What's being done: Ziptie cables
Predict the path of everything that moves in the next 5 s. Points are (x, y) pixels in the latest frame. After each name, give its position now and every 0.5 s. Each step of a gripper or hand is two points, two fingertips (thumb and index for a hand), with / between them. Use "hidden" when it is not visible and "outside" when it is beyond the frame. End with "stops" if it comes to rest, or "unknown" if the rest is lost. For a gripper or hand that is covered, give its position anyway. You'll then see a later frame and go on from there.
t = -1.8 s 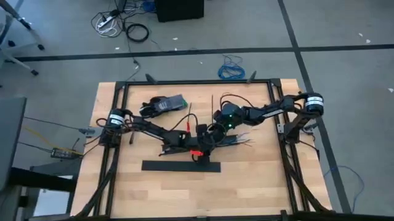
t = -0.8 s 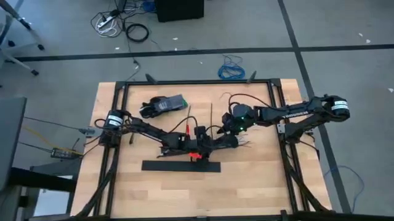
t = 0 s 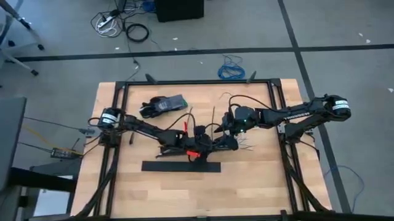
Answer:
black zip tie: (212, 129) (213, 133) (213, 133) (213, 133) (212, 132) (208, 126) (206, 123) stops
left gripper: (207, 147)/(207, 150) (207, 150)/(207, 154) (203, 145)/(202, 156) (187, 139)/(184, 162) (178, 152)/(172, 172) (173, 144)/(173, 162) (169, 139)/(174, 155) stops
right gripper: (213, 132)/(222, 146) (213, 138)/(220, 149) (213, 140)/(220, 150) (213, 149)/(222, 160) (212, 156)/(217, 169) (210, 154)/(212, 163) (207, 155)/(207, 162) (204, 162)/(205, 168) (202, 168)/(203, 173) (201, 169)/(201, 174) (199, 169)/(200, 176)

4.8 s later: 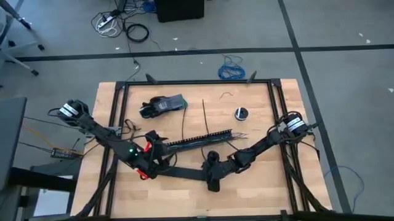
flat black duct cover: (181, 173) (180, 173) (181, 173) (186, 172) (191, 170) (193, 162) (192, 151) (190, 144) (186, 118) (185, 111) (185, 110)
left gripper: (169, 138)/(174, 153) (169, 138)/(174, 153) (169, 138)/(174, 153) (169, 138)/(174, 153) (169, 138)/(174, 153) (171, 135)/(175, 152) (174, 131)/(178, 149) (172, 126)/(177, 147) (170, 125)/(173, 131) (171, 122)/(173, 126) (172, 120)/(174, 123)
right gripper: (200, 170)/(201, 175) (198, 166)/(198, 178) (196, 168)/(196, 183) (206, 168)/(206, 176) (215, 168)/(215, 172) (217, 159)/(217, 163) (214, 146)/(214, 151) (213, 137)/(214, 141) (213, 132)/(216, 140) (205, 116)/(210, 125) (196, 98)/(201, 106)

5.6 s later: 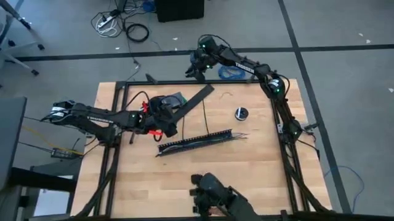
left gripper: (174, 117)/(176, 120) (174, 117)/(176, 120) (175, 115)/(177, 118) (174, 116)/(176, 119) (174, 116)/(175, 120) (173, 116)/(175, 120) (172, 117)/(174, 120) (173, 117)/(175, 120) (172, 114)/(176, 120) (170, 106)/(179, 121) (170, 105)/(180, 121)
right gripper: (185, 76)/(190, 82) (187, 95)/(190, 99) (184, 96)/(187, 101) (193, 96)/(196, 101) (193, 99)/(196, 103) (193, 101)/(196, 105) stops
human hand: (209, 211)/(204, 198) (195, 203)/(199, 196) (198, 212)/(192, 198) (201, 205)/(198, 198) (202, 205)/(199, 198) (203, 205)/(201, 198) (204, 204)/(202, 198) (205, 204)/(203, 197) (206, 204)/(204, 197) (208, 205)/(205, 201) (205, 206)/(204, 201)

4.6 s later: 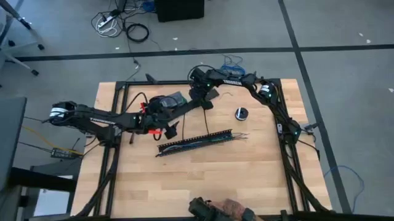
human hand: (209, 206)/(206, 201) (204, 206)/(204, 201) (200, 206)/(203, 201) (201, 206)/(202, 200) (203, 206)/(201, 199) (206, 203)/(204, 196) (208, 203)/(205, 197) stops

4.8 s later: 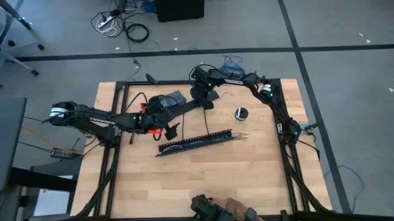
right gripper: (195, 103)/(198, 106) (193, 101)/(196, 104) (192, 101)/(195, 105) (191, 101)/(195, 106) (190, 101)/(195, 107) (189, 100)/(195, 108) (187, 99)/(195, 110) (189, 93)/(197, 102) (190, 89)/(198, 97) (191, 93)/(196, 100) (190, 99)/(193, 103)
human hand: (211, 204)/(209, 198) (210, 204)/(208, 198) (206, 206)/(206, 200) (201, 209)/(204, 202) (201, 211)/(204, 204) (201, 212)/(203, 206) (201, 214)/(202, 207) (210, 204)/(210, 197) (215, 199)/(213, 191) (210, 201)/(206, 195) (203, 205)/(200, 199)

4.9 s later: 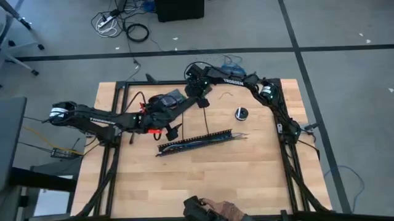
human hand: (203, 206)/(200, 200) (204, 202)/(201, 196) (207, 197)/(204, 190) (209, 195)/(206, 187) (212, 196)/(209, 187) (214, 197)/(211, 189) (215, 198)/(213, 190) stops

